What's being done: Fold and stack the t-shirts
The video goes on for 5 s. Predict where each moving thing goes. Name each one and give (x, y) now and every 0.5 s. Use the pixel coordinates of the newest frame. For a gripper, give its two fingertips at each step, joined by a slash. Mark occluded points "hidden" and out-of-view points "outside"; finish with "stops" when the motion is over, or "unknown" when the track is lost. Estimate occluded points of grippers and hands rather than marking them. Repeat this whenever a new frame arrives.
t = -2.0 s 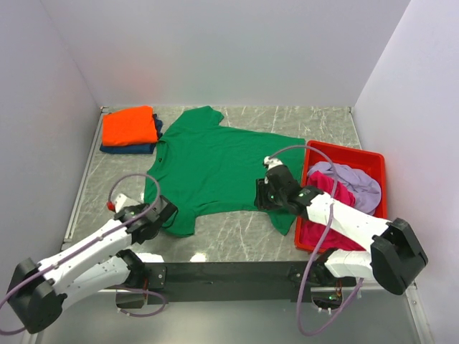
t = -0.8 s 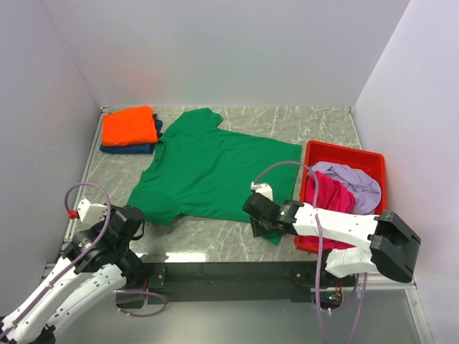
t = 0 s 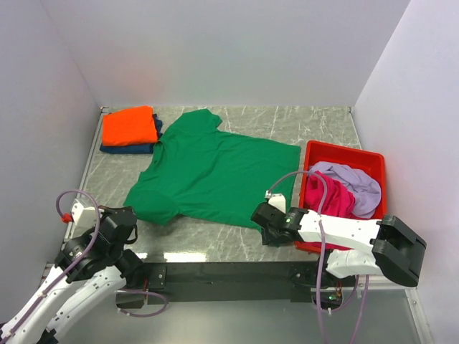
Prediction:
green t-shirt: (213, 175) (214, 178) (218, 189) (220, 188) (220, 184) (219, 181) (217, 179) stops
robot's left gripper: (129, 207)/(129, 207) (128, 205)/(128, 205) (126, 203)/(126, 203) (146, 187)/(146, 187) (156, 175)/(156, 175) (157, 162)/(157, 162) (160, 147)/(160, 147) (163, 149)/(163, 149) (152, 150)/(174, 140) (155, 175)/(175, 164) (128, 189)/(146, 173)
robot's right gripper: (266, 240)/(275, 240) (269, 243)/(269, 243) (276, 263)/(276, 263) (270, 241)/(270, 241) (276, 225)/(276, 225) (280, 220)/(280, 220) (280, 212)/(280, 212) (283, 207)/(283, 207) (281, 201)/(292, 199) (263, 197)/(274, 196) (263, 203)/(274, 202)

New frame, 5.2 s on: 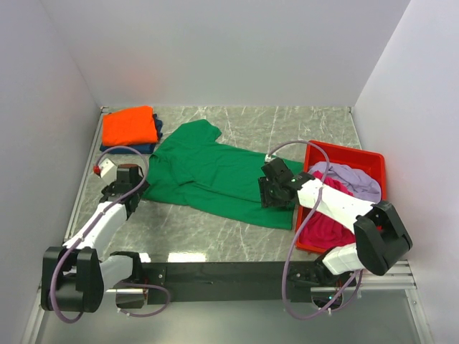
robot's left gripper: (126, 198)/(140, 184) (134, 200)/(143, 190) (136, 194)/(136, 194) (134, 187)/(134, 187) (134, 187)/(134, 187) (134, 186)/(134, 186) (133, 181)/(133, 181) (133, 179)/(133, 179) (120, 183)/(131, 173) (137, 178)/(149, 168) (143, 192)/(157, 181)
robot's right gripper: (263, 204)/(274, 203) (263, 206)/(273, 205) (264, 207)/(274, 206) (265, 209)/(276, 207) (266, 219)/(277, 217) (265, 227)/(274, 225) (267, 227)/(267, 227) (270, 228)/(270, 228) (274, 233)/(274, 233) (273, 229)/(273, 229) (239, 194)/(248, 191)

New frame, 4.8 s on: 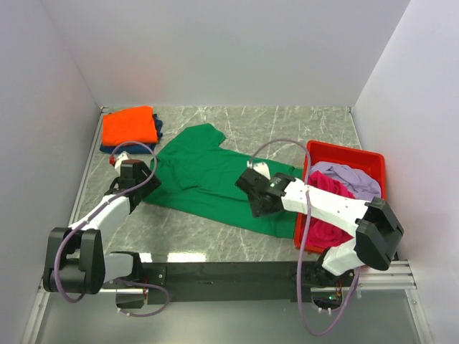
robot's left gripper: (144, 190)/(157, 180) (142, 195)/(156, 184) (144, 189)/(156, 178) (147, 190)/(159, 179) (148, 190)/(160, 178) (150, 193)/(162, 181) (148, 193)/(160, 180) (148, 192)/(160, 180) (145, 189)/(157, 176) (160, 184)/(174, 172) (158, 184)/(171, 172)
robot's right gripper: (258, 212)/(268, 210) (208, 191)/(216, 187) (183, 196)/(189, 190) (178, 191)/(184, 185) (181, 191)/(187, 185) (188, 182)/(188, 182) (199, 171)/(199, 171) (209, 166)/(216, 164) (230, 178)/(237, 177) (232, 205)/(240, 203) (232, 219)/(239, 216)

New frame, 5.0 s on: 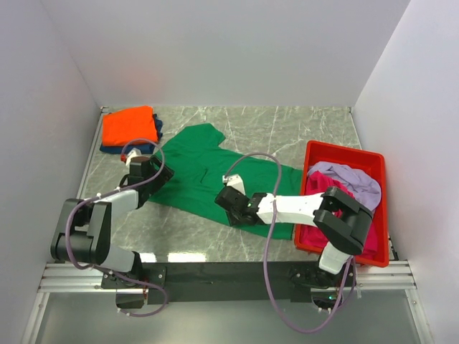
green t-shirt: (217, 183) (212, 192) (210, 196) (210, 196) (208, 199) (205, 202) stops
robot's left gripper: (159, 184)/(172, 172) (146, 193)/(159, 178) (141, 195)/(155, 179) (157, 190)/(172, 177) (155, 187)/(170, 172) (149, 195)/(164, 180) (138, 178)/(155, 162) (167, 134)/(187, 124) (183, 133)/(203, 126) (184, 134)/(205, 128) (185, 135)/(205, 131)
robot's right gripper: (233, 218)/(240, 216) (224, 229)/(232, 226) (224, 237)/(232, 233) (233, 232)/(243, 228) (231, 237)/(241, 233) (229, 245)/(238, 241) (232, 233)/(244, 228) (267, 190)/(280, 190) (281, 193)/(293, 194) (283, 190)/(294, 191) (288, 191)/(291, 192)

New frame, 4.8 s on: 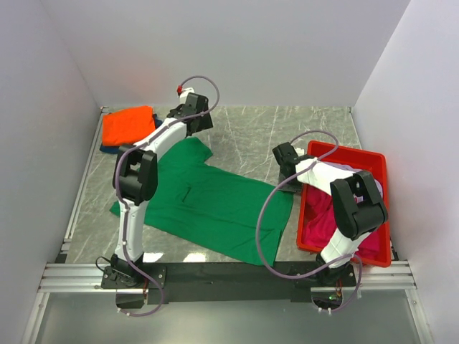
green t-shirt: (204, 203) (204, 203) (204, 204) (204, 206) (202, 210) (202, 215) stops
robot's left gripper: (185, 131)/(206, 126) (187, 140)/(204, 137) (194, 141)/(194, 141) (185, 136)/(185, 136) (169, 153)/(169, 153) (157, 159)/(157, 159) (150, 169)/(150, 169) (134, 184)/(146, 176) (143, 182)/(157, 173) (136, 173)/(150, 163) (144, 160)/(155, 153)
robot's right gripper: (286, 191)/(293, 192) (289, 193)/(291, 193) (289, 194)/(290, 194) (281, 190)/(281, 190) (278, 211)/(278, 211) (280, 219)/(280, 219) (278, 224)/(278, 224) (275, 230)/(284, 229) (268, 226)/(279, 224) (264, 231)/(274, 229) (255, 220)/(265, 218)

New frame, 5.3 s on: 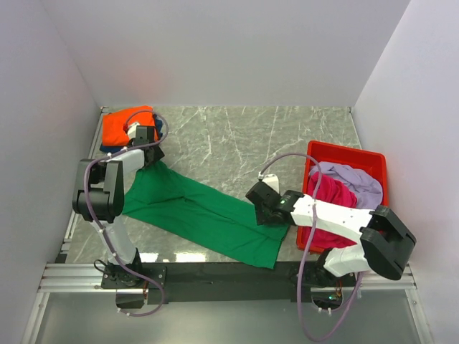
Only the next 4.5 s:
robot's left gripper: (149, 162)/(158, 156) (148, 161)/(156, 156) (151, 159)/(157, 156) (151, 159)/(151, 159) (148, 160)/(149, 159) (140, 159)/(154, 150) (158, 189)/(172, 182) (161, 189)/(170, 185) (167, 188)/(167, 188) (167, 192)/(167, 192)
robot's right gripper: (261, 218)/(271, 217) (271, 213)/(281, 213) (276, 218)/(285, 217) (281, 220)/(281, 220) (281, 219)/(281, 219) (279, 215)/(279, 215) (259, 212)/(262, 211) (257, 214)/(260, 213) (258, 215)/(262, 214) (256, 218)/(259, 217)

